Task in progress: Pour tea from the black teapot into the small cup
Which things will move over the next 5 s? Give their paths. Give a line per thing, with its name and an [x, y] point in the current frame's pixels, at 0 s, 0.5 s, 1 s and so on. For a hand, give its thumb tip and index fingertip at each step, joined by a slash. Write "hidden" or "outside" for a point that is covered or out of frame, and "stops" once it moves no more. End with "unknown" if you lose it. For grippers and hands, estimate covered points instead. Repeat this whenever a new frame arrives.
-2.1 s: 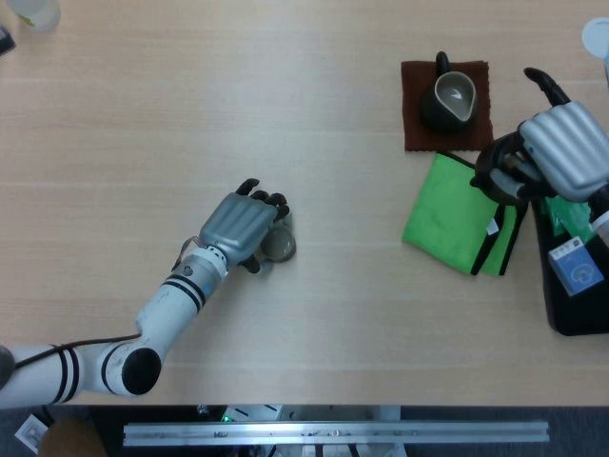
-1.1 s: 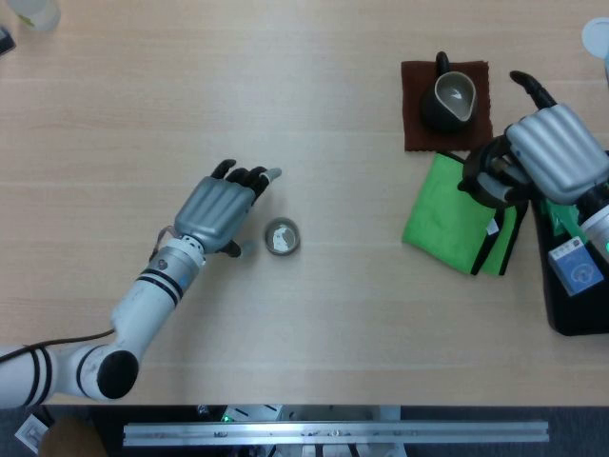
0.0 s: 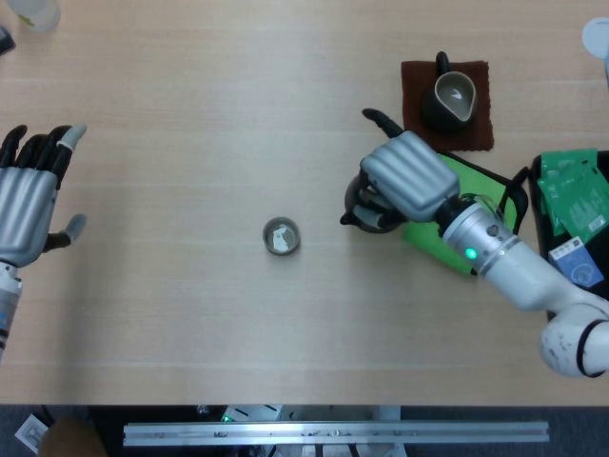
black teapot: [378, 198] [336, 201] [319, 193] [312, 189] [311, 187] [310, 183] [312, 182] [314, 181] [315, 185] [317, 191] [327, 191]
left robot hand: [82, 217]/[84, 127] [70, 228]/[69, 136] [68, 231]/[65, 139] [67, 233]/[63, 141] [68, 235]/[63, 142] [70, 235]/[64, 143] [70, 234]/[65, 142] [70, 234]/[65, 142] [72, 233]/[66, 142] [74, 234]/[68, 143] [77, 236]/[73, 145]
right robot hand: [356, 208]/[367, 193] [311, 215]/[323, 198] [292, 209]/[307, 192] [285, 207]/[299, 191] [283, 207]/[296, 191] [282, 205]/[294, 189] [282, 204]/[295, 189] [284, 205]/[296, 190] [286, 209]/[299, 193] [290, 213]/[304, 194] [303, 206]/[316, 189]

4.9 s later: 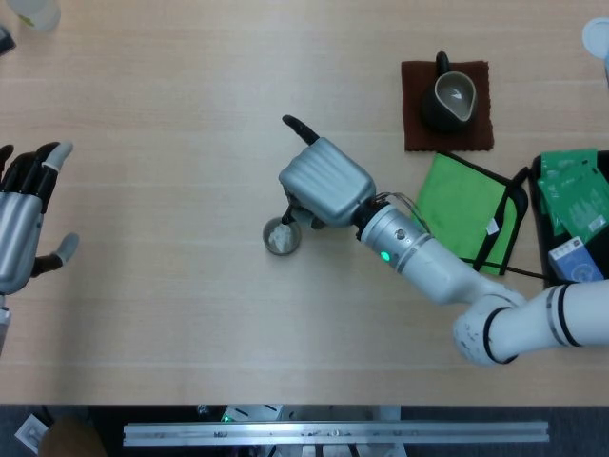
black teapot: [320, 193] [354, 185] [424, 190] [470, 198] [473, 210] stops
left robot hand: [75, 235]/[71, 145] [82, 238]/[80, 147] [94, 240]/[94, 150] [96, 244]/[97, 155] [94, 245]/[94, 156] [95, 246]/[96, 158] [97, 247]/[98, 158] [95, 244]/[97, 155] [94, 243]/[94, 154] [93, 240]/[93, 152] [89, 236]/[88, 147]
right robot hand: [294, 211]/[308, 193] [332, 195]/[342, 180] [406, 198]/[417, 184] [454, 203]/[465, 190] [455, 217]/[466, 203] [456, 221]/[463, 204] [459, 221]/[463, 199] [460, 231]/[460, 195] [460, 229]/[455, 185] [467, 225]/[440, 162] [510, 193]/[489, 104]

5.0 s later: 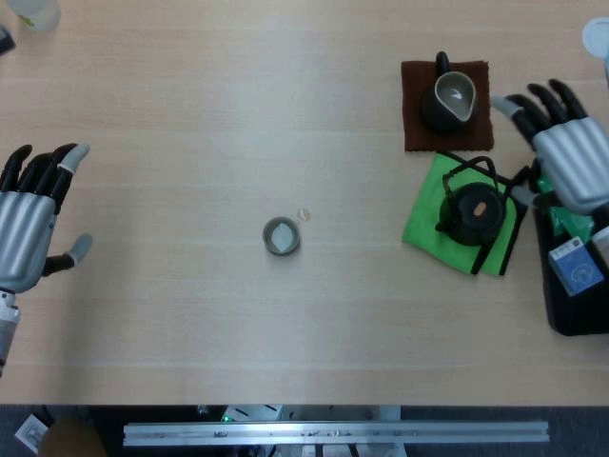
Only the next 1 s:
left robot hand: [88, 236]/[88, 147] [64, 247]/[56, 158] [40, 251]/[23, 162]

